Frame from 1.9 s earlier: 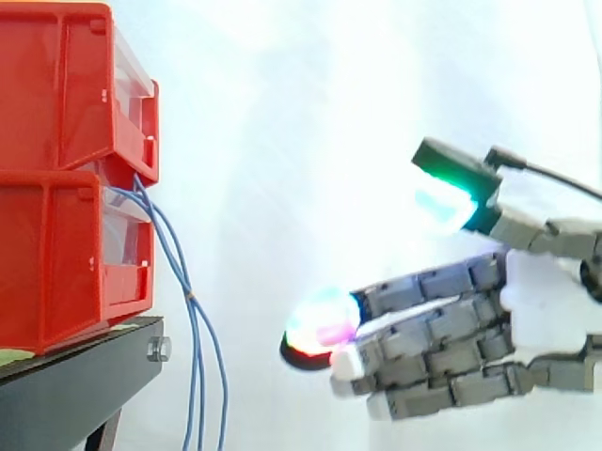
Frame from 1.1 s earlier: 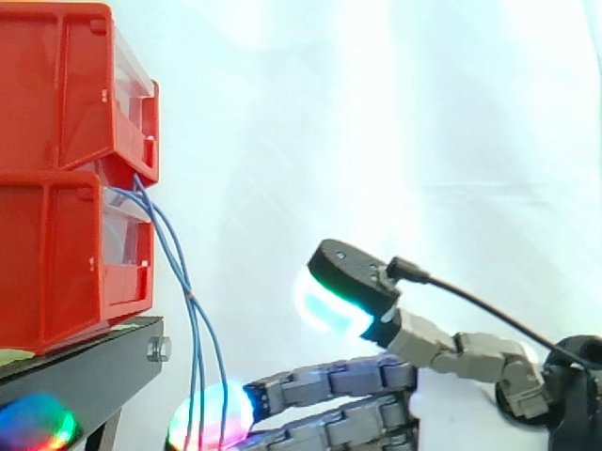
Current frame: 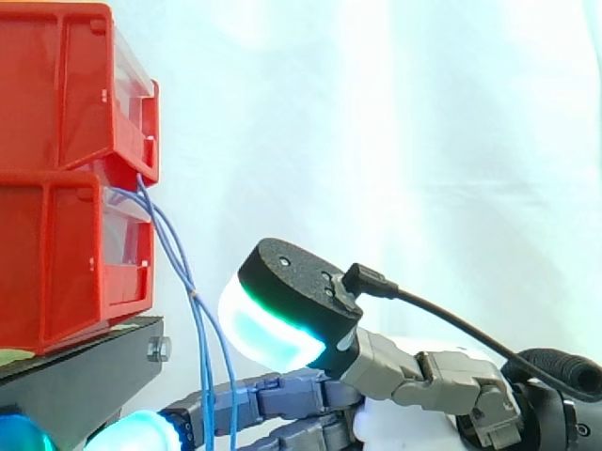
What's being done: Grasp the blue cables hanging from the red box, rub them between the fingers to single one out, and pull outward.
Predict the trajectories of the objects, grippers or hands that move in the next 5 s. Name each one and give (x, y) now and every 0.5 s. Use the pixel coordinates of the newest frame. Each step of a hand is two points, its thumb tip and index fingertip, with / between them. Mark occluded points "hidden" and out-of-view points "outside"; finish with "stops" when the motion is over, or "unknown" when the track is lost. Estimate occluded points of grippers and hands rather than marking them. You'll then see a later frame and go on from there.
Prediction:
blue cable bundle: (197, 303) (205, 297) (222, 289) (244, 272) (265, 256) (277, 238) (292, 229) (303, 226) (309, 222) (315, 219) (323, 217)
five-fingered robot hand: (237, 318)/(115, 445) (250, 269)/(120, 410) (267, 244)/(178, 385) (271, 216)/(202, 327) (275, 188)/(226, 269) (280, 160)/(235, 247) (290, 162)/(251, 221) (297, 166)/(265, 206) (300, 158)/(275, 201) (303, 150)/(284, 196) (318, 145)/(294, 196)

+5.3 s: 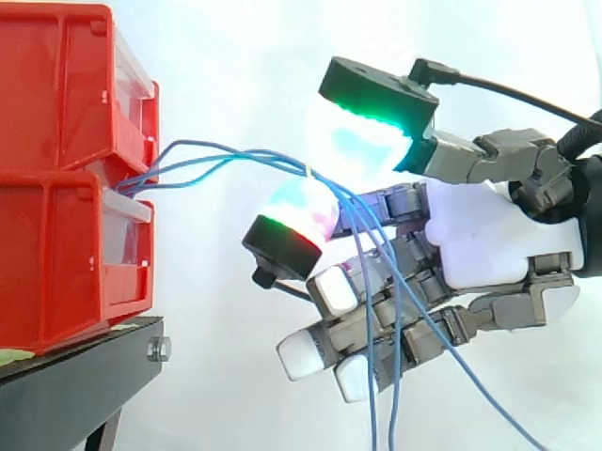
blue cable bundle: (327, 216) (344, 216) (338, 214) (333, 213) (341, 211) (335, 210) (324, 224) (312, 237) (306, 237) (309, 239) (322, 250)
five-fingered robot hand: (331, 143)/(301, 199) (331, 148)/(331, 194) (345, 169)/(329, 192) (344, 150)/(330, 191) (333, 140)/(335, 183) (348, 147)/(343, 179) (345, 148)/(346, 189) (339, 150)/(349, 197) (343, 151)/(353, 193) (349, 148)/(356, 203) (370, 171)/(369, 240)

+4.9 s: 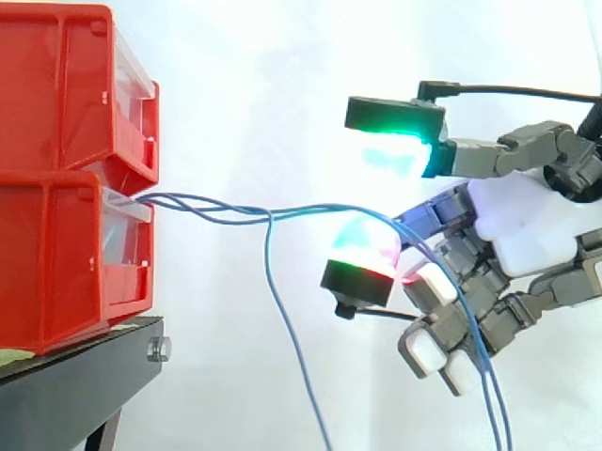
blue cable bundle: (325, 248) (314, 260) (309, 257) (317, 241) (319, 239) (315, 237) (318, 238) (320, 240) (313, 240) (310, 242) (315, 246)
five-fingered robot hand: (362, 162)/(367, 235) (401, 210)/(378, 259) (414, 237)/(376, 254) (418, 212)/(377, 220) (409, 194)/(376, 212) (402, 183)/(371, 204) (371, 140)/(376, 201) (390, 165)/(375, 206) (402, 187)/(374, 210) (372, 168)/(373, 215) (382, 169)/(379, 224)

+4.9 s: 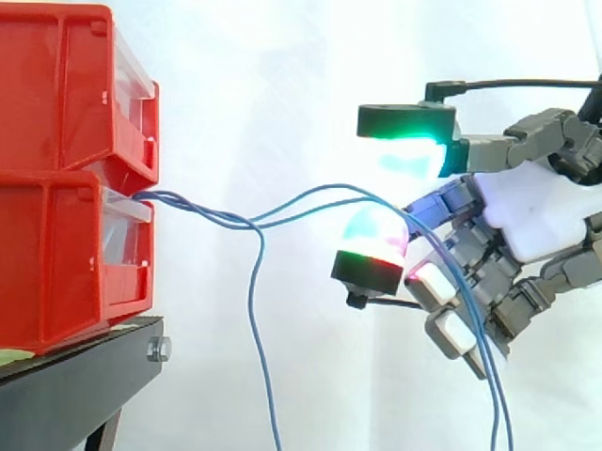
blue cable bundle: (314, 244) (317, 251) (319, 248) (328, 241) (325, 244) (340, 248) (340, 244) (339, 242) (336, 241) (338, 249) (341, 254)
five-fingered robot hand: (378, 165)/(376, 220) (396, 184)/(392, 241) (407, 184)/(392, 228) (423, 190)/(386, 210) (406, 150)/(388, 214) (414, 188)/(403, 222) (414, 185)/(400, 215) (414, 185)/(399, 212) (415, 186)/(400, 212) (406, 191)/(398, 222) (398, 200)/(397, 236)

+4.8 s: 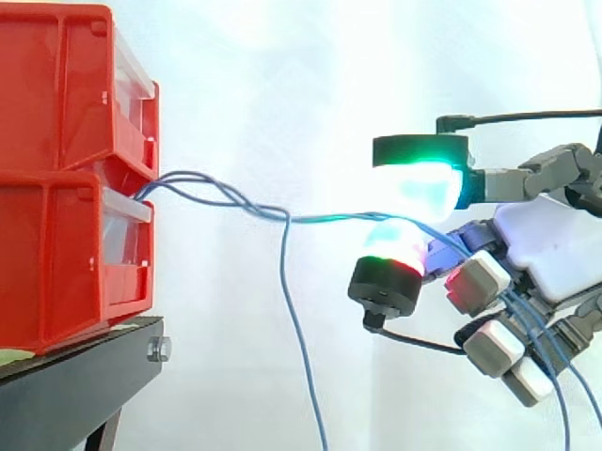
blue cable bundle: (340, 249) (342, 260) (336, 257) (330, 254) (337, 242) (345, 246) (344, 249) (340, 254) (328, 267) (324, 267) (328, 264)
five-fingered robot hand: (393, 197)/(395, 233) (404, 205)/(401, 241) (412, 206)/(400, 237) (412, 205)/(398, 231) (427, 199)/(404, 211) (429, 202)/(408, 220) (435, 206)/(408, 225) (434, 203)/(407, 229) (412, 188)/(405, 233) (412, 190)/(410, 228) (423, 202)/(420, 233)

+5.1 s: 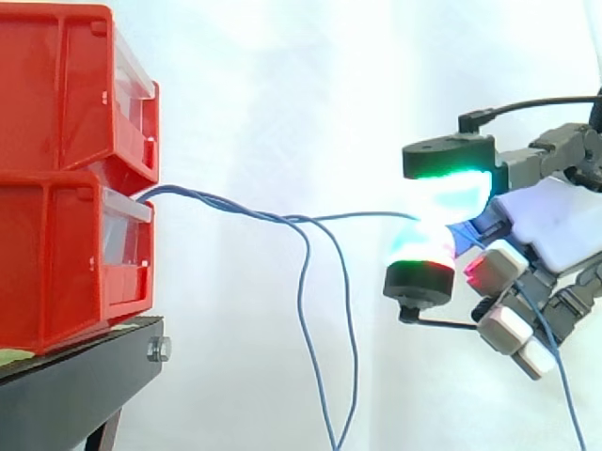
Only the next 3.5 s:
blue cable bundle: (327, 265) (331, 277) (317, 294) (289, 302) stops
five-fingered robot hand: (425, 207)/(421, 237) (444, 250)/(442, 280) (445, 319)/(438, 344) (419, 302)/(404, 329) (417, 300)/(403, 327) stops

